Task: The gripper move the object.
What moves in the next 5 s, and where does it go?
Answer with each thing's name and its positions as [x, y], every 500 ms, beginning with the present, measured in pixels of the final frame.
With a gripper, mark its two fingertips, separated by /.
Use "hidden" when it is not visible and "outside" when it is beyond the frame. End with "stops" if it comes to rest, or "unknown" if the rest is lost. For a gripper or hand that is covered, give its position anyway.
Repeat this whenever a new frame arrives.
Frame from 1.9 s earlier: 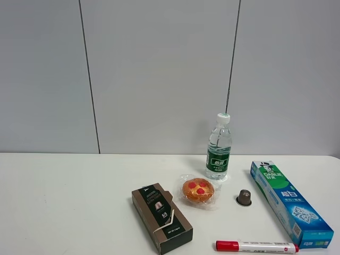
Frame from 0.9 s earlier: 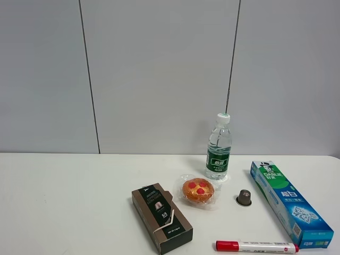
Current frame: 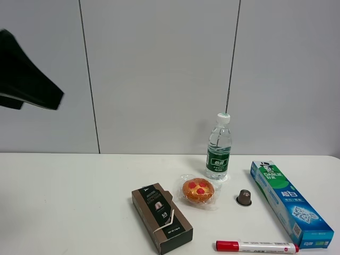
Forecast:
black robot gripper: [61, 101]/[22, 103] [162, 103]/[136, 110] [208, 116]/[187, 122] [216, 122]/[198, 127] [223, 129]/[207, 132] [235, 144]/[219, 145] [242, 146]/[226, 146] [236, 146]/[217, 146] [232, 143]/[210, 143] [240, 145]/[215, 143] [245, 143]/[217, 141]

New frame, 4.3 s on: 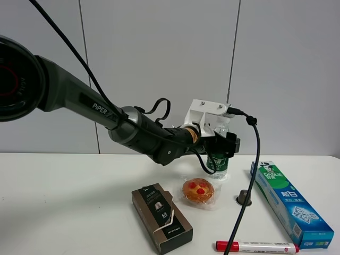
clear water bottle with green label: [219, 148] [219, 148] [219, 148] [219, 148] [218, 147] [202, 135] [173, 111] [148, 127] [124, 154] [109, 179] [108, 192]
black robot gripper: [239, 146]/[214, 144] [243, 144]/[216, 142] [244, 148]/[216, 145] [244, 152]/[217, 147] [243, 152]/[217, 146] [228, 138]/[201, 132] [201, 112]/[172, 106] [176, 123]/[147, 117] [151, 147]/[124, 141] [135, 169]/[110, 163] [134, 183]/[110, 175]

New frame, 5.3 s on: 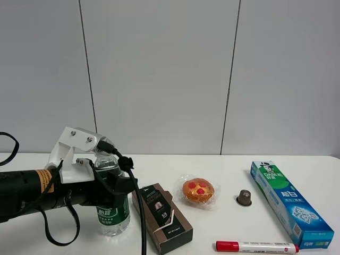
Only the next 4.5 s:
clear water bottle with green label: [110, 191] [111, 193] [112, 193] [109, 195] [106, 196] stops
black robot gripper: [136, 184]/[112, 175] [140, 180]/[111, 171] [137, 179]/[108, 170] [119, 177]/[89, 170] [102, 174]/[70, 170] [75, 155]/[38, 152] outside outside outside outside

